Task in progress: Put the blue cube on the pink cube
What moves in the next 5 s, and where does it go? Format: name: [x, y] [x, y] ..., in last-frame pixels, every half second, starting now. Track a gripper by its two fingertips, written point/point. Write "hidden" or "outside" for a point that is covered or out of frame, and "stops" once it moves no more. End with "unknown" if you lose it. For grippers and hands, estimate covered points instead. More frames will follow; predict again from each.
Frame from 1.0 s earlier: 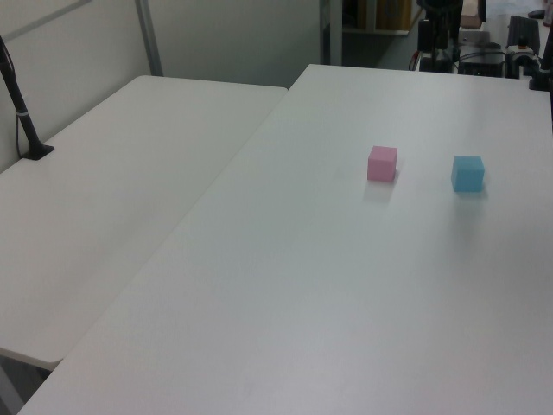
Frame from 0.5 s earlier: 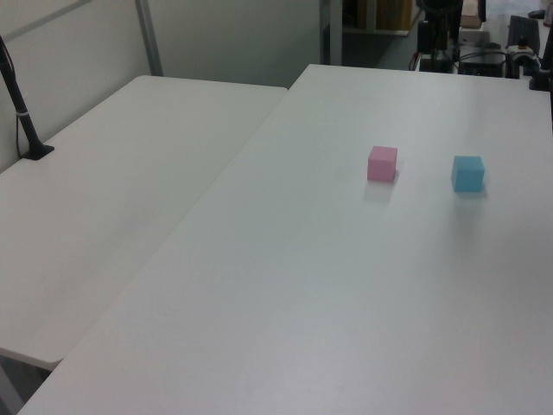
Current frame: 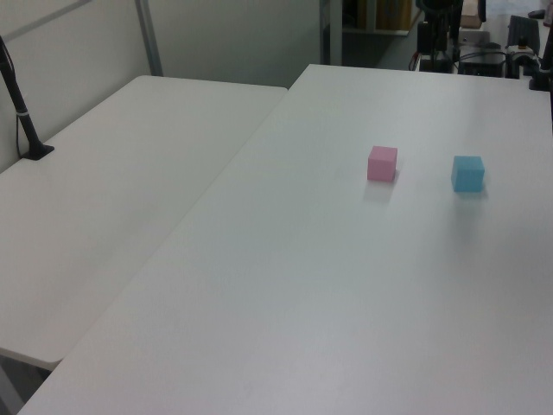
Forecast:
blue cube: [467, 174] [467, 174] [468, 174] [477, 172] [478, 176] [478, 176] [474, 167] [452, 145] [413, 137] [390, 138] [386, 141]
gripper: [440, 52]/[427, 70] [437, 101]/[427, 121] [455, 160]/[459, 182] [463, 156]/[471, 177] [459, 135]/[467, 155] [472, 155]/[483, 175] [472, 166]/[480, 180] [447, 111]/[450, 122] [401, 112]/[399, 123] [390, 129]/[388, 139] [387, 132]/[384, 141]

